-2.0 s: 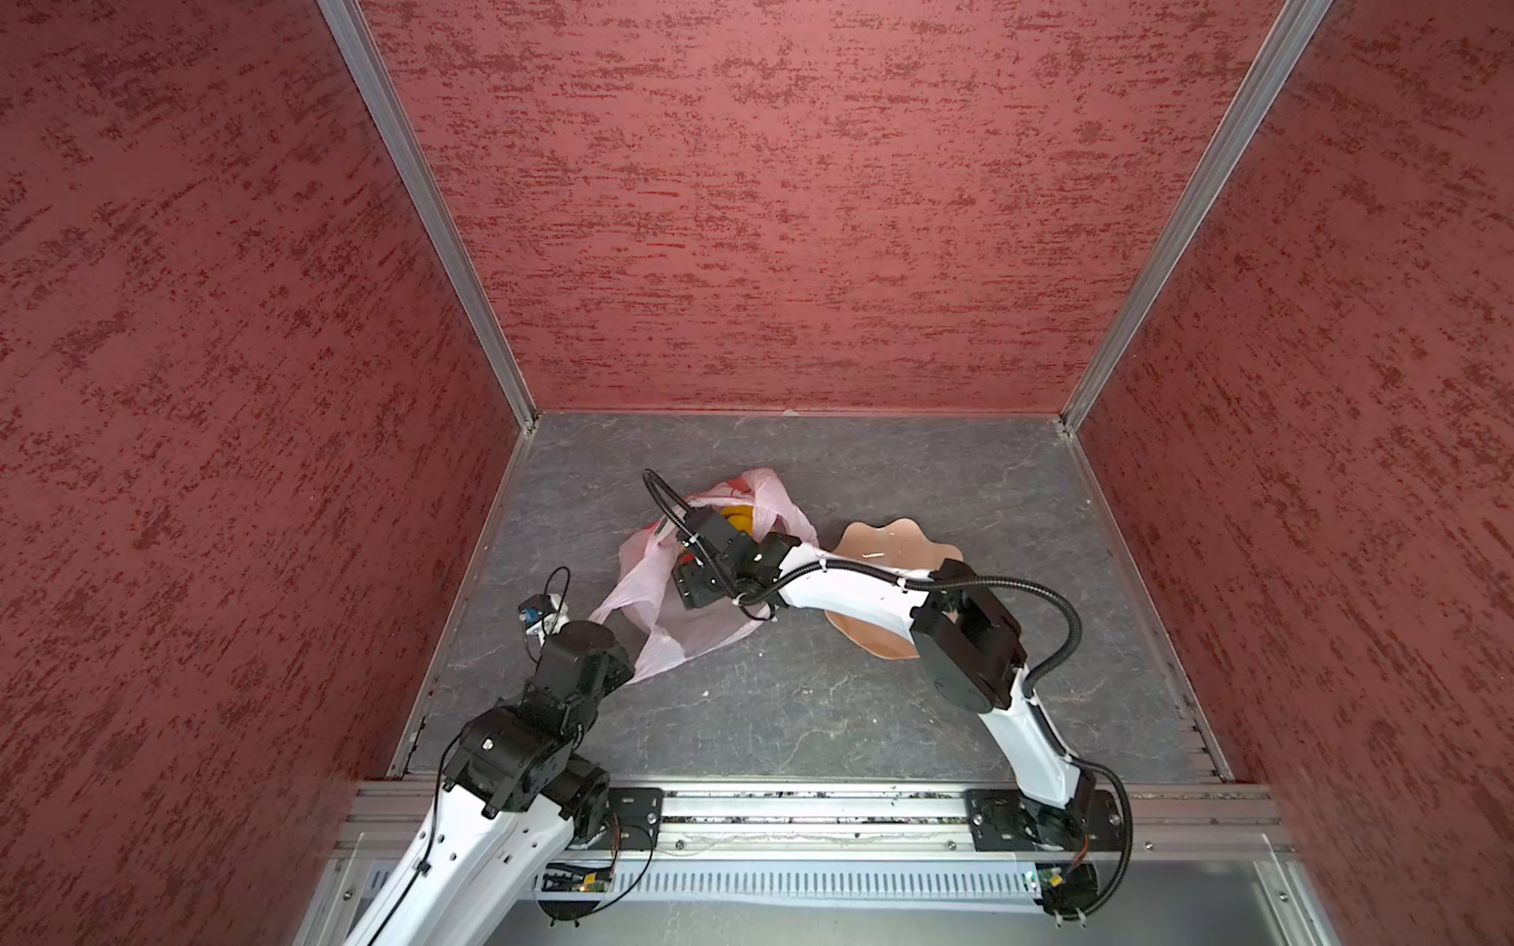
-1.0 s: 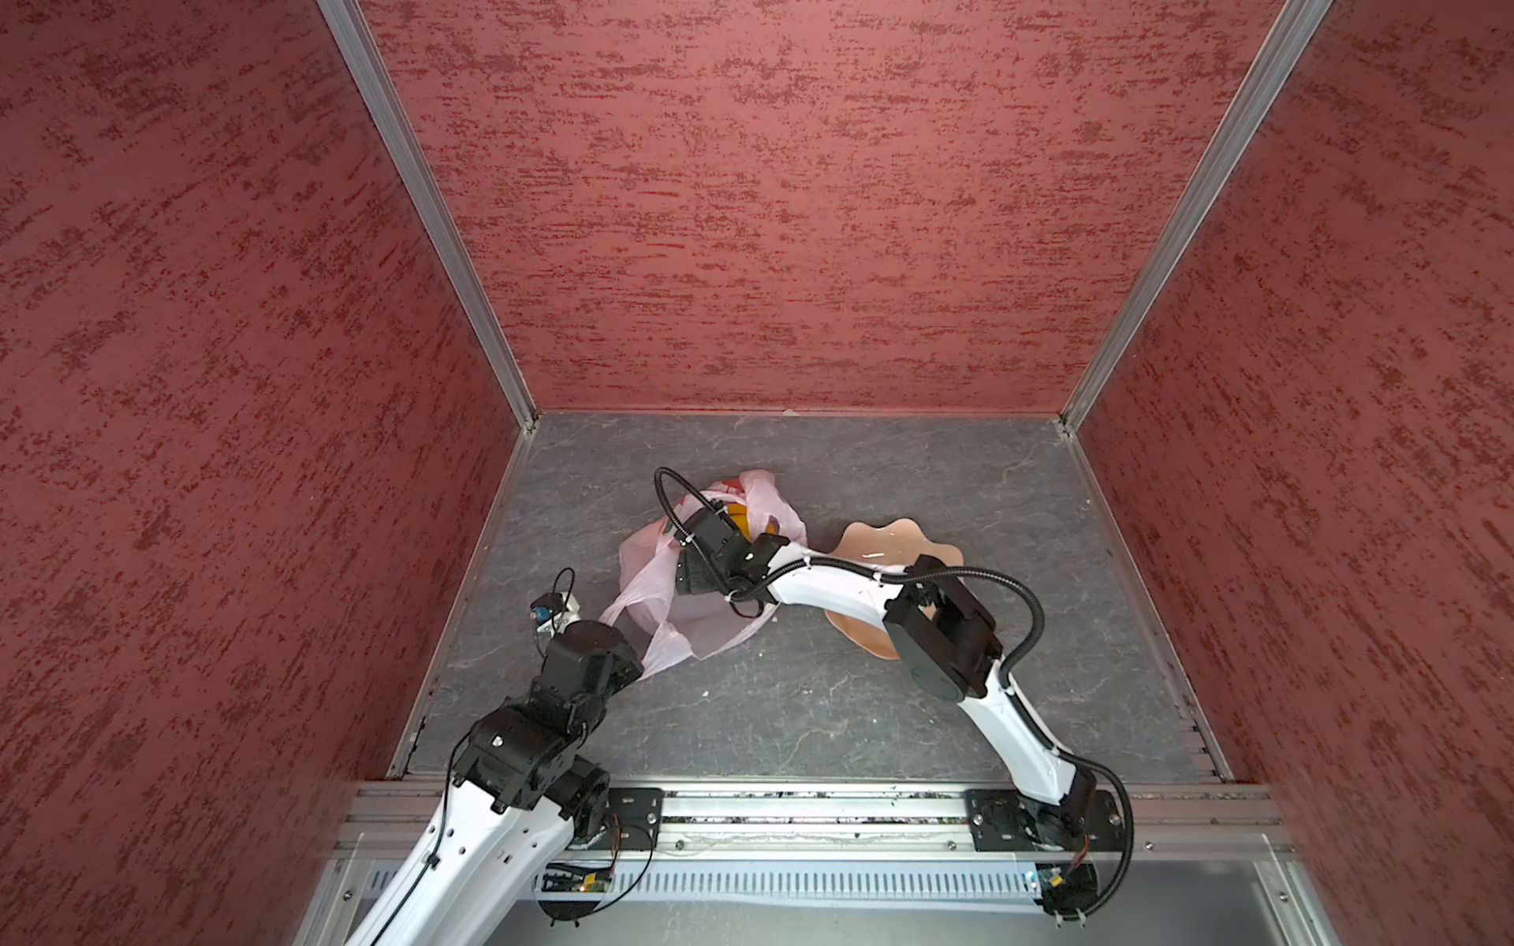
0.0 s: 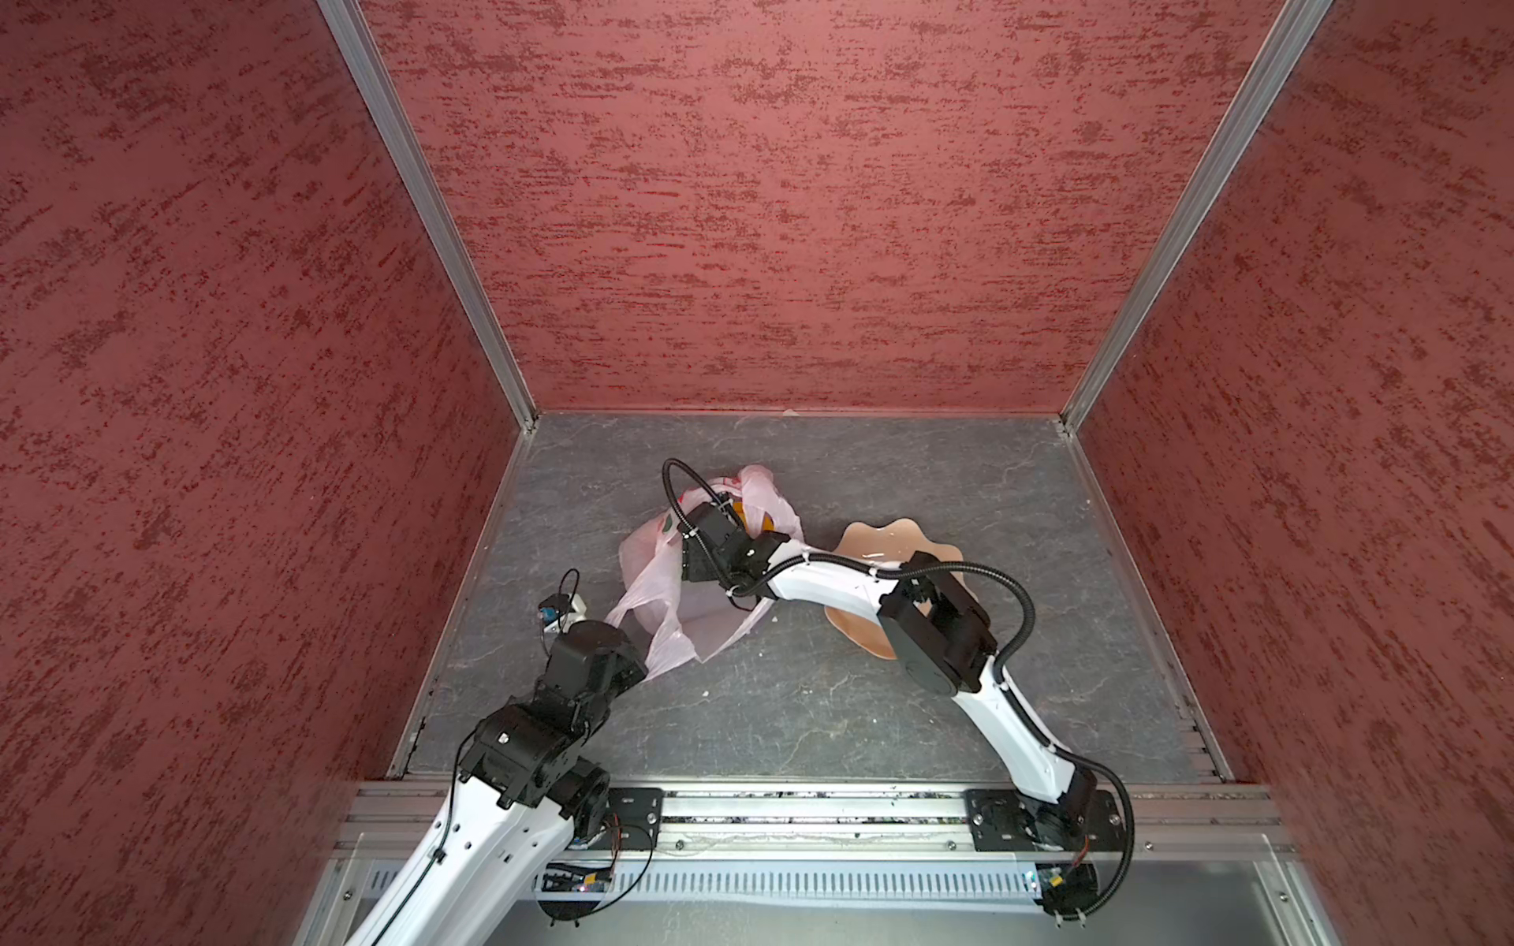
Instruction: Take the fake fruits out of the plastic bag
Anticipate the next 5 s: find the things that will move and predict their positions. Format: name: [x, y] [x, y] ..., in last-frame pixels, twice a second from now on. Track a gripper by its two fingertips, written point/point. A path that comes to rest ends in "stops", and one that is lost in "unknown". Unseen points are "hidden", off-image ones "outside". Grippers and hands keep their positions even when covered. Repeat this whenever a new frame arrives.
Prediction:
red fake fruit: hidden hidden hidden hidden hidden [731, 581] [740, 584] hidden hidden [923, 598] [919, 598]
robot's left gripper: [626, 643]/[628, 642] [626, 643]/[628, 642] [629, 643]/[631, 642] [629, 635]/[631, 634] [633, 613]/[634, 612] [632, 604]/[633, 603] [619, 612]/[621, 611] [638, 612]/[640, 611] [642, 610]/[643, 609] [646, 604]/[648, 603] [649, 598]/[651, 598]
robot's right gripper: [687, 550]/[727, 547] [689, 544]/[732, 543] [697, 541]/[732, 540] [701, 546]/[732, 544] [706, 566]/[737, 558] [716, 590]/[744, 574] [715, 571]/[739, 551] [756, 488]/[790, 475] [889, 528]/[926, 528] [916, 573]/[951, 579] [907, 581]/[941, 586]

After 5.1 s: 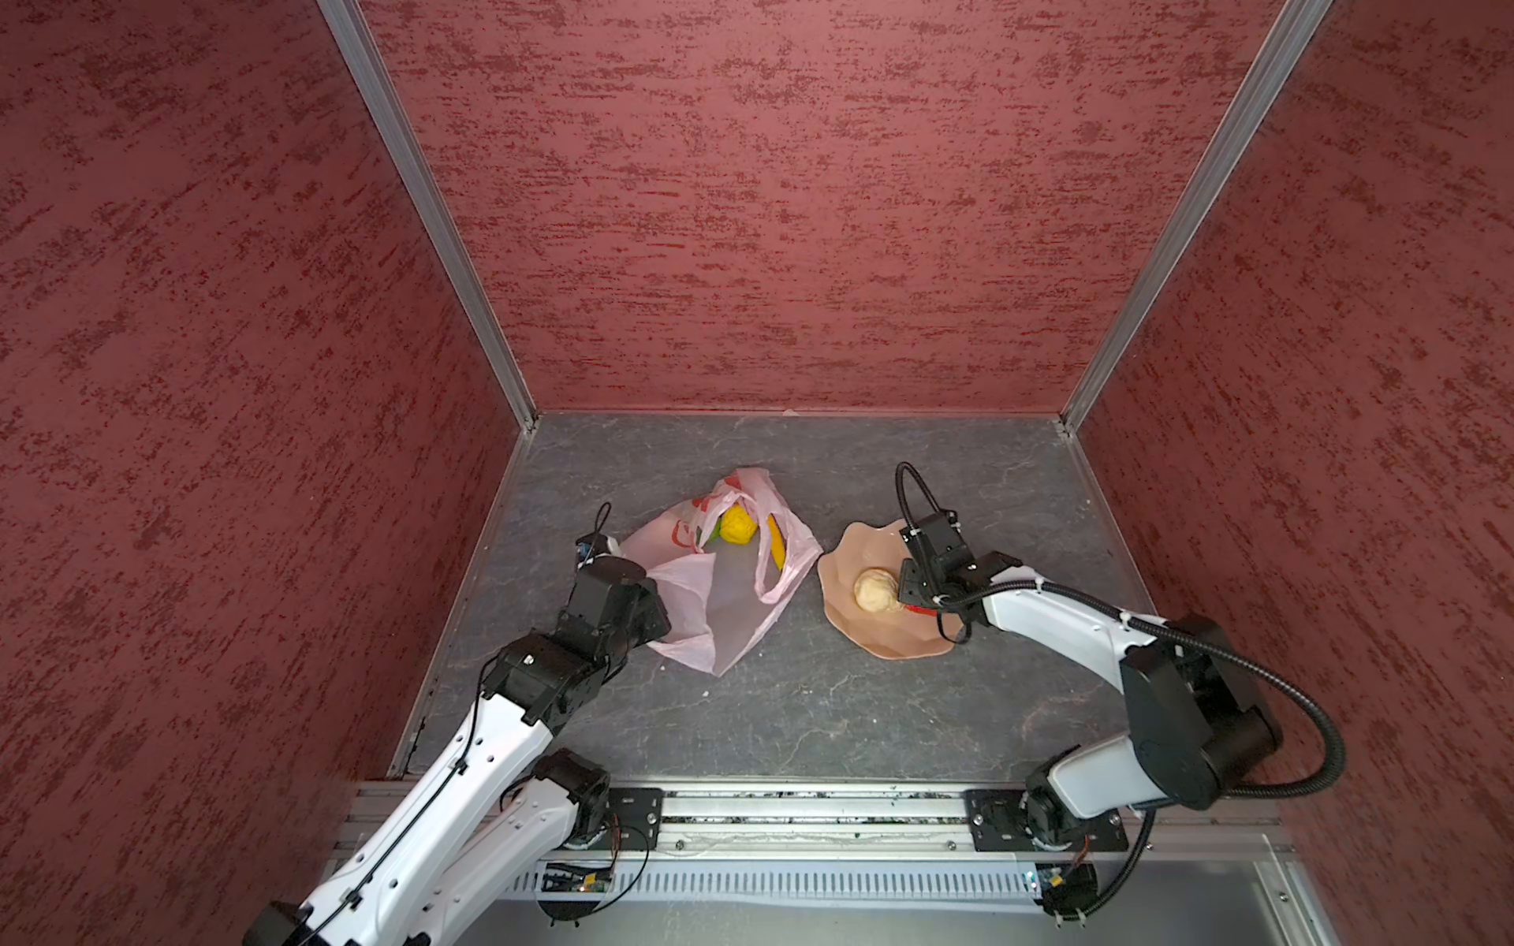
robot's left gripper: [649, 598]/[651, 597] [649, 598]/[651, 597] [649, 597]/[651, 596] [647, 597]/[650, 596] [641, 601]/[643, 600] [615, 607]/[618, 606] [615, 604]/[617, 602] [618, 600]/[620, 599] [622, 593]/[625, 592] [635, 604]/[639, 602] [643, 609]/[647, 608]
robot's right gripper: [907, 581]/[941, 587] [906, 586]/[939, 591] [901, 585]/[942, 591] [902, 571]/[946, 577] [881, 523]/[917, 523] [701, 527]/[730, 513] [698, 583]/[718, 573] [709, 595]/[728, 584] [715, 581]/[735, 571] [724, 554]/[754, 545] [716, 528]/[755, 529]

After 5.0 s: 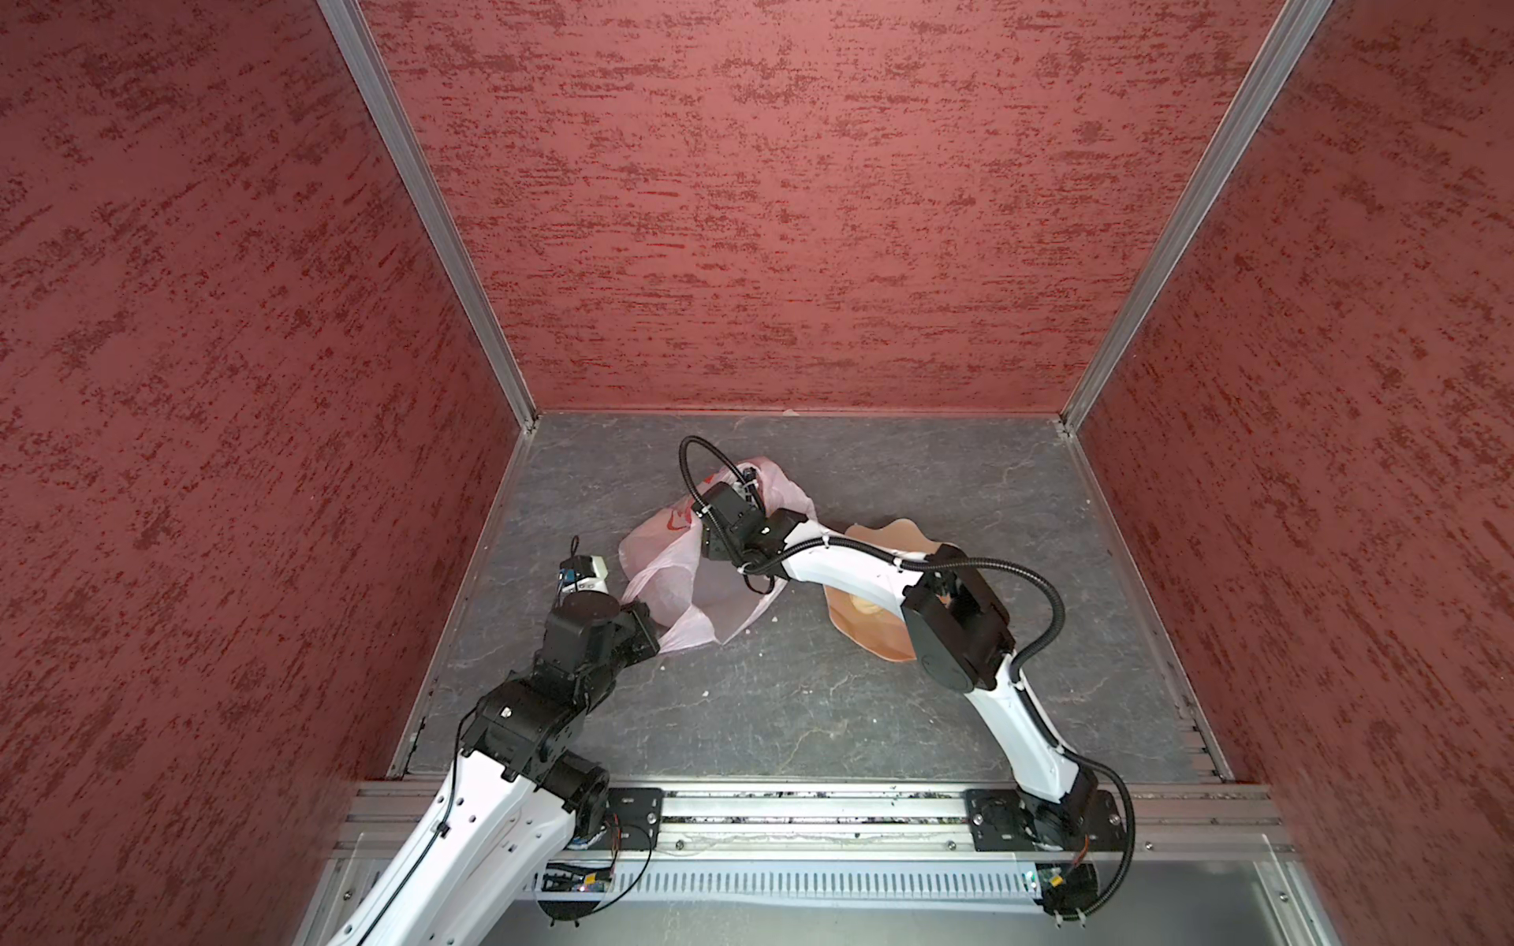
robot's right gripper: [716, 528]/[755, 529] [731, 514]/[768, 525] [724, 505]/[762, 520] [730, 496]/[765, 513] [732, 491]/[762, 507] [731, 492]/[757, 506] [733, 496]/[757, 508] [728, 526]/[756, 532] [721, 544]/[750, 547] [724, 555]/[754, 554] [706, 554]/[733, 548]

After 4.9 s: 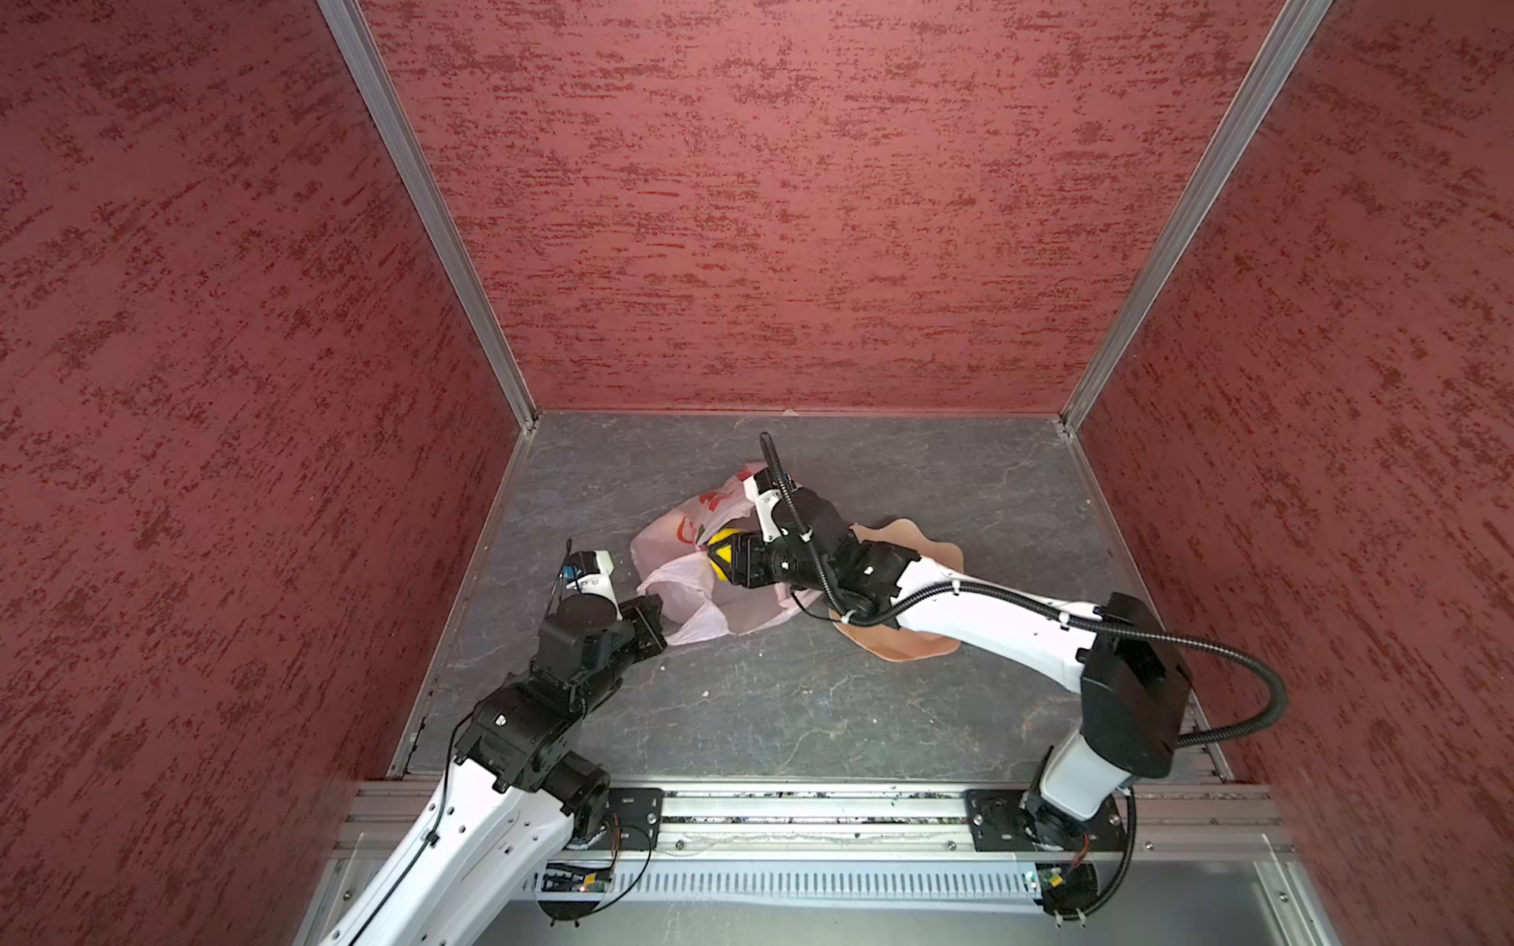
yellow fake lemon: [726, 556] [826, 518] [906, 487] hidden hidden [899, 560] stops
robot's right gripper: [710, 552]/[738, 546] [725, 539]/[753, 529] [899, 502]/[933, 506] [898, 539]/[929, 545] [886, 542]/[916, 547] [883, 545]/[913, 550] [883, 551]/[914, 556] [879, 554]/[917, 561] [881, 554]/[924, 560] [886, 528]/[931, 530] [796, 487]/[840, 462]

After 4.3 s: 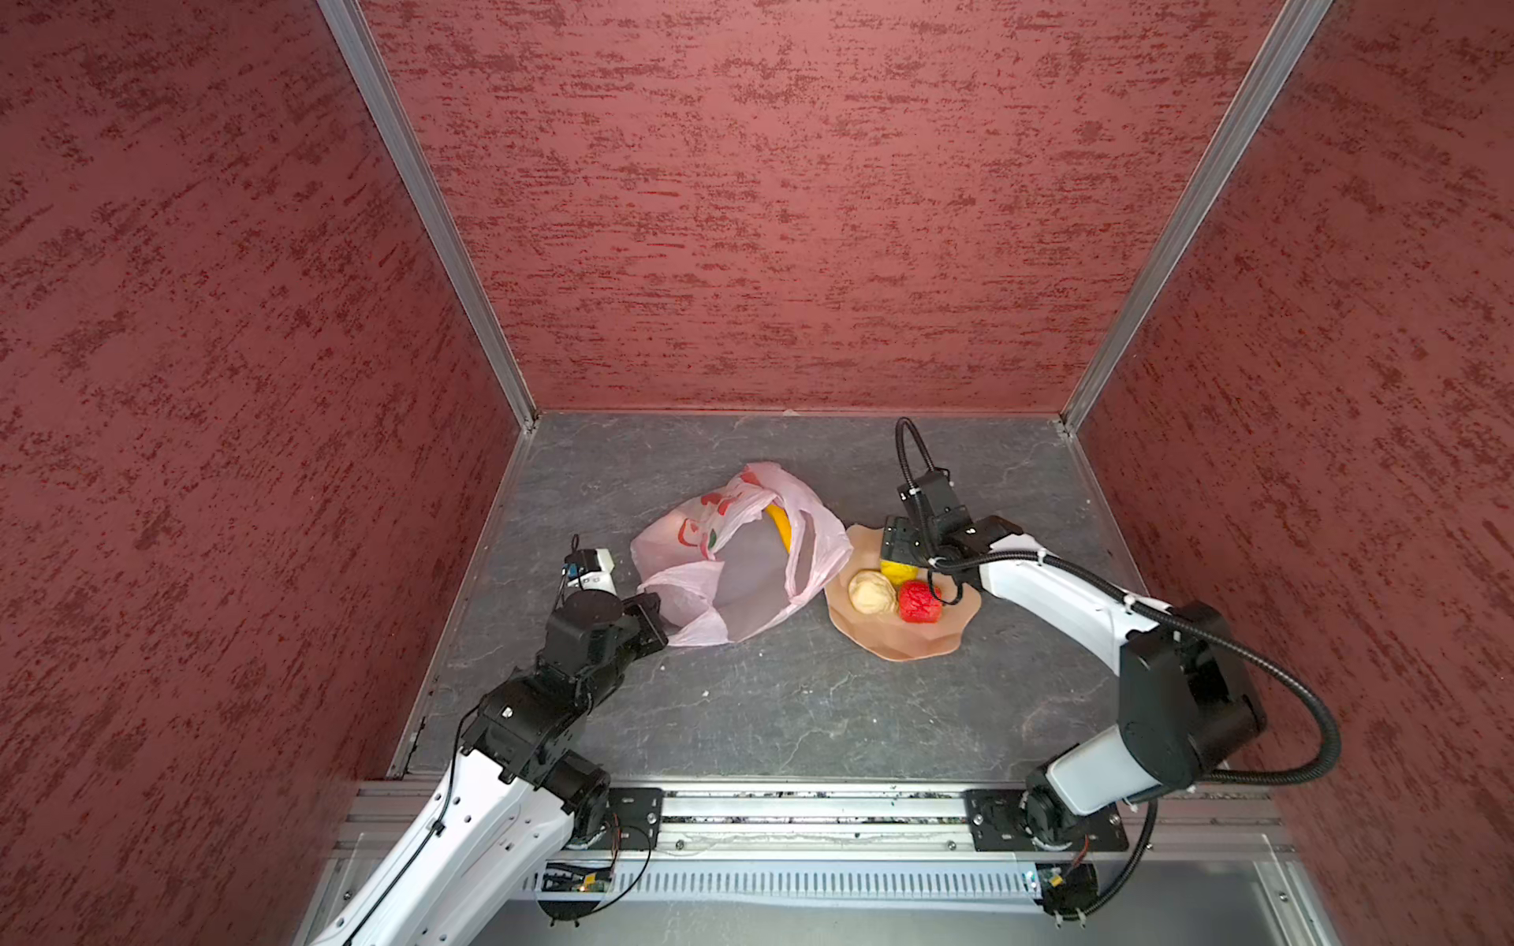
pink plastic bag: [738, 556] [736, 557] [735, 557] [732, 560] [727, 563] [722, 574] [717, 598] stops
yellow fake banana: [778, 523] [782, 527] [785, 531] hidden [785, 539] [777, 550] [731, 634] stops
green fake fruit: hidden hidden hidden [719, 523] [719, 520] [735, 527] [722, 589] [722, 610] stops
robot's left gripper: [656, 598]/[658, 597] [654, 604]/[656, 603] [651, 601]/[653, 600] [646, 607]/[648, 606] [652, 611]/[654, 610] [647, 604]/[647, 604] [631, 632]/[632, 632] [628, 632]/[628, 632] [633, 630]/[634, 630] [631, 629]/[631, 629] [622, 631]/[622, 631]
robot's right gripper: [889, 538]/[934, 545] [834, 481]/[879, 465] [783, 522]/[821, 492] [763, 503]/[800, 473] [780, 491]/[784, 488] [758, 475]/[759, 474] [731, 521]/[732, 520] [759, 538]/[773, 527] [786, 587]/[827, 561] [714, 622]/[760, 598] [739, 650]/[765, 644]

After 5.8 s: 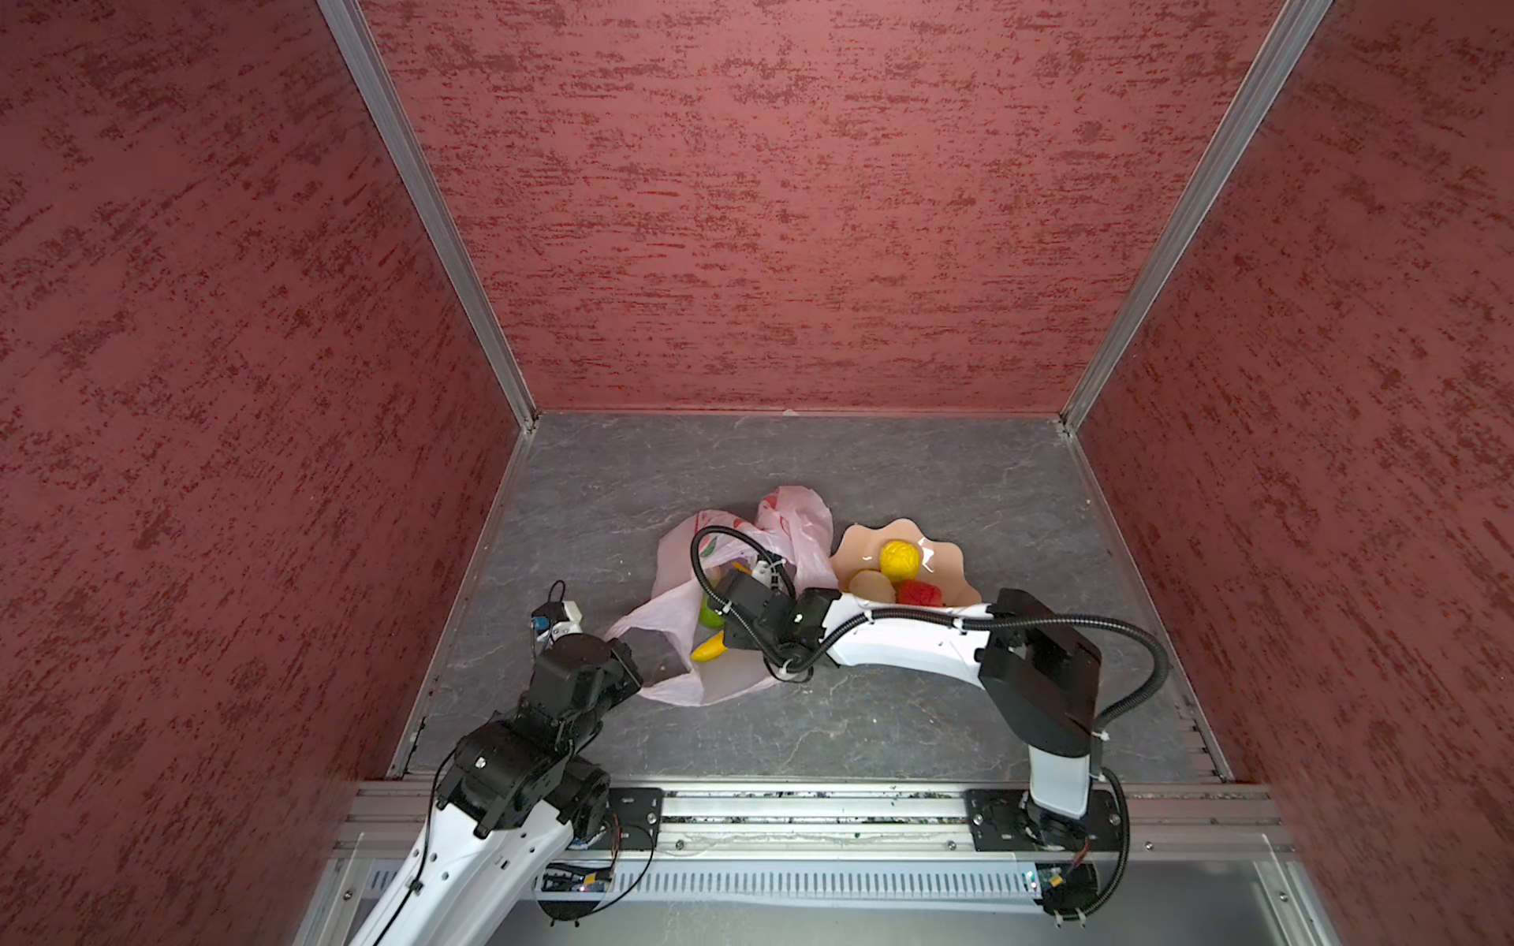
yellow fake banana: [731, 627] [731, 627] [731, 627] [736, 629] [741, 613] [741, 598] [737, 587] [740, 588] [758, 596] stops
robot's left gripper: [628, 649]/[628, 649] [629, 650]/[629, 650] [629, 650]/[629, 650] [629, 652]/[629, 652] [630, 654]/[630, 654] [632, 645]/[632, 645] [635, 640]/[635, 640] [621, 631]/[621, 631] [616, 625]/[616, 625] stops
robot's right gripper: [730, 618]/[756, 620] [726, 618]/[753, 622] [727, 619]/[755, 623] [734, 621]/[757, 623] [743, 613]/[757, 614] [741, 586]/[754, 588] [739, 570]/[752, 572] [740, 576]/[753, 578] [762, 591]/[776, 592] stops

